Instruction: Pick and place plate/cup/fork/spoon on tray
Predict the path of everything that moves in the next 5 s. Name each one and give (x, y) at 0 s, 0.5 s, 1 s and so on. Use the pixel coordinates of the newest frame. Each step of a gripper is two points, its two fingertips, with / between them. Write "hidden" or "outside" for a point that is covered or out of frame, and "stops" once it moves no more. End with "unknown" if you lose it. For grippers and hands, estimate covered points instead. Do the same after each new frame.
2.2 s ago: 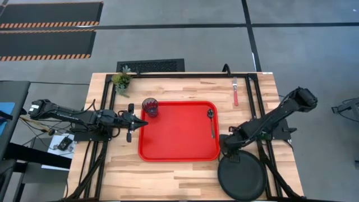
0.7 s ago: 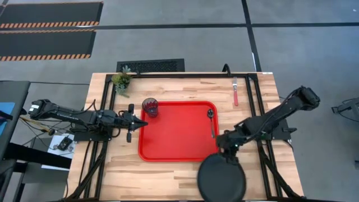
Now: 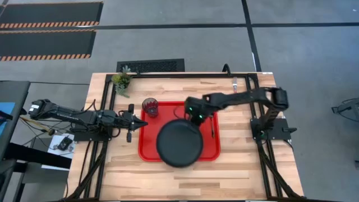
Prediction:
black round plate: (179, 143) (176, 131) (175, 128) (175, 128) (176, 128) (175, 128) (173, 130) stops
robot's right gripper: (191, 126)/(191, 126) (189, 116)/(189, 115) (189, 114)/(189, 114) (188, 113)/(189, 113) (188, 113)/(189, 112) (188, 114)/(189, 113) (186, 115)/(187, 114) (182, 110)/(183, 109) (192, 108)/(192, 107) (220, 96)/(222, 95) (232, 91)/(236, 91)

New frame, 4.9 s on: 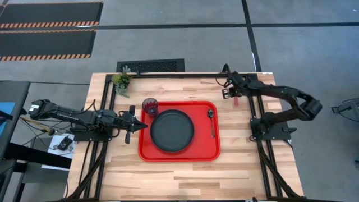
fork with pink handle: (236, 91) (236, 91) (236, 91) (229, 93) (223, 98) (220, 99) (214, 107) (208, 116) (203, 124) stops
robot's right gripper: (231, 92)/(235, 91) (233, 90)/(237, 90) (233, 91)/(237, 91) (227, 94)/(230, 94) (220, 98)/(222, 98) (218, 98)/(220, 98) (207, 119)/(209, 119) (200, 124)/(202, 123) (201, 124)/(203, 124) stops

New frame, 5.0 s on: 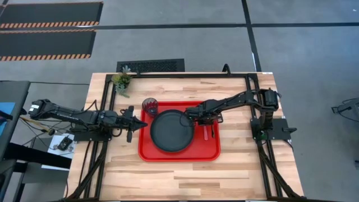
robot's left gripper: (148, 125)/(148, 125) (148, 125)/(148, 125) (148, 125)/(148, 125) (148, 125)/(148, 125) (148, 125)/(148, 125) (147, 123)/(147, 123) (147, 118)/(147, 118) (143, 115)/(143, 115) (138, 113)/(138, 113) (140, 113)/(140, 113) (140, 110)/(140, 110)
robot's right gripper: (201, 125)/(205, 124) (201, 125)/(206, 124) (201, 122)/(206, 121) (204, 119)/(208, 116) (190, 114)/(190, 114) (196, 115)/(196, 115) (214, 113)/(214, 113) (226, 113)/(226, 113) (228, 111)/(228, 111) (226, 112)/(226, 112) (224, 114)/(224, 112)

